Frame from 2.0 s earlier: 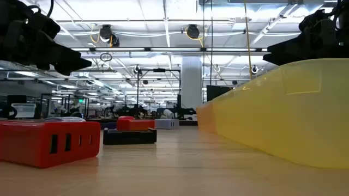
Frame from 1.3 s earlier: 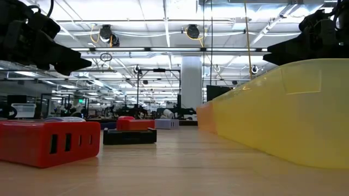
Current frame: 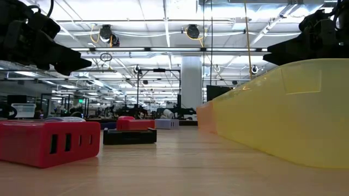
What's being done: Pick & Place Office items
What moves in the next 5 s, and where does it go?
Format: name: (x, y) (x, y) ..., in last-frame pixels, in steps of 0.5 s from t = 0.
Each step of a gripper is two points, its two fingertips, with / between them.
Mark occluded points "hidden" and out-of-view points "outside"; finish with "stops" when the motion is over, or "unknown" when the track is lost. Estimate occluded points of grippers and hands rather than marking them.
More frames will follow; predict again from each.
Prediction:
dark purple rectangular case: (106, 126) (106, 126) (106, 126) (106, 126) (106, 126) (106, 126) (106, 126) (106, 126) (104, 126) (124, 100) (144, 74)
robot's left gripper: (91, 63)/(81, 56) (91, 64)/(81, 56) (93, 38)/(83, 26) (99, 52)/(96, 40) (104, 90)/(110, 85) (106, 112)/(118, 108) (94, 119)/(111, 118) (91, 132)/(108, 134) (84, 134)/(99, 137) (103, 129)/(108, 131) (135, 85)/(140, 83)

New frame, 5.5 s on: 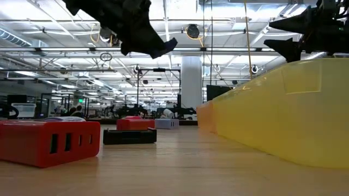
dark purple rectangular case: (164, 48) (179, 37) (187, 20) (187, 21) (187, 18) (189, 41) (192, 100) (194, 130) stops
robot's left gripper: (163, 52)/(166, 47) (179, 41)/(182, 36) (185, 26)/(188, 19) (185, 27)/(188, 20) (185, 26)/(188, 18) (188, 17)/(190, 9) (188, 15)/(189, 12) (185, 26)/(185, 23) (181, 93)/(190, 84) (188, 126)/(201, 126) (187, 130)/(199, 132)
robot's right gripper: (266, 45)/(262, 58) (263, 45)/(259, 60) (254, 37)/(249, 52) (222, 32)/(217, 42) (193, 14)/(192, 28) (190, 8)/(188, 23) (189, 17)/(188, 23) (194, 21)/(193, 24) (216, 1)/(210, 14) (217, 8)/(210, 21) (217, 8)/(210, 21)

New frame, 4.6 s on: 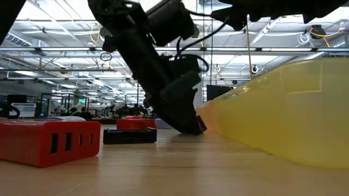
dark purple rectangular case: (193, 127) (195, 130) (197, 130) (199, 130) (182, 128) (160, 125) (143, 123) (145, 124) (147, 125) (149, 128) (150, 128)
red USB charger: (136, 126) (136, 126) (136, 126) (136, 126) (127, 126) (115, 127) (104, 127) (97, 127) stops
robot's left gripper: (186, 131)/(198, 132) (191, 127)/(204, 129) (193, 112)/(205, 114) (188, 117)/(199, 122) (139, 118)/(147, 126) (139, 119)/(159, 116) (127, 131)/(146, 133) (116, 107)/(124, 114) (138, 122)/(136, 130) (142, 123)/(144, 127) (144, 136)/(146, 139)

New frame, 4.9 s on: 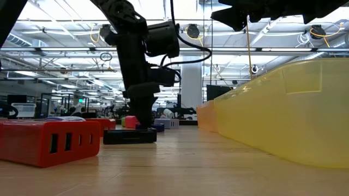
dark purple rectangular case: (150, 128) (150, 128) (165, 60) (179, 33) (183, 28) (185, 32) (205, 31) (222, 68) (224, 93) hidden hidden
robot's left gripper: (144, 135)/(147, 138) (146, 130)/(147, 132) (165, 62)/(167, 57) (183, 32)/(184, 21) (186, 32)/(188, 20) (189, 21)/(190, 10) (173, 9)/outside (173, 38)/(175, 31) (162, 61)/(166, 55) stops
robot's right gripper: (218, 9)/(210, 22) (218, 12)/(210, 25) (215, 27)/(205, 30) (195, 37)/(188, 30) (192, 29)/(189, 25) (193, 36)/(191, 35) (210, 26)/(209, 27) (227, 69)/(227, 70) (239, 93)/(239, 93) (238, 91)/(239, 92) (235, 77)/(235, 83)

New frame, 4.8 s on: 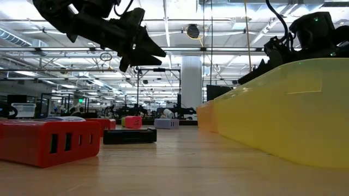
blue rectangular case: hidden hidden hidden hidden hidden (73, 122) hidden hidden hidden (75, 118) (113, 69)
robot's left gripper: (162, 61)/(166, 54) (159, 69)/(163, 61) (132, 36)/(131, 21) (66, 95)/(71, 92) (50, 123)/(58, 125) (61, 127)/(69, 128) (46, 128)/(50, 131) (51, 136)/(52, 140) (55, 137)/(56, 140) (66, 118)/(67, 120) (110, 74)/(114, 71)
robot's right gripper: (236, 87)/(238, 89) (239, 53)/(234, 63) (240, 53)/(235, 63) (240, 55)/(235, 64) stops

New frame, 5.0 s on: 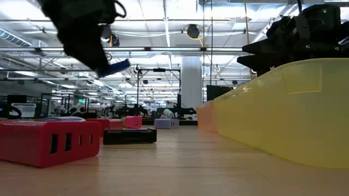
blue rectangular case: (113, 69) (167, 28) (198, 26) (200, 28) (201, 30) (204, 24) (215, 34) (231, 59) (238, 77) (242, 88) hidden
robot's left gripper: (110, 74)/(114, 71) (167, 38)/(170, 26) (198, 35)/(199, 19) (199, 40)/(200, 22) (197, 43)/(198, 25) (197, 39)/(197, 22) (183, 23)/(184, 6) (177, 34)/(180, 24) (169, 53)/(173, 47) (165, 62)/(170, 55) (165, 62)/(170, 54)
robot's right gripper: (239, 57)/(234, 65) (240, 52)/(234, 60) (235, 39)/(226, 44) (206, 37)/(198, 36) (202, 41)/(197, 39) (204, 40)/(202, 40) (215, 25)/(213, 26) (234, 59)/(233, 60) (240, 95)/(240, 95) (239, 93)/(239, 94) (235, 80)/(234, 85)

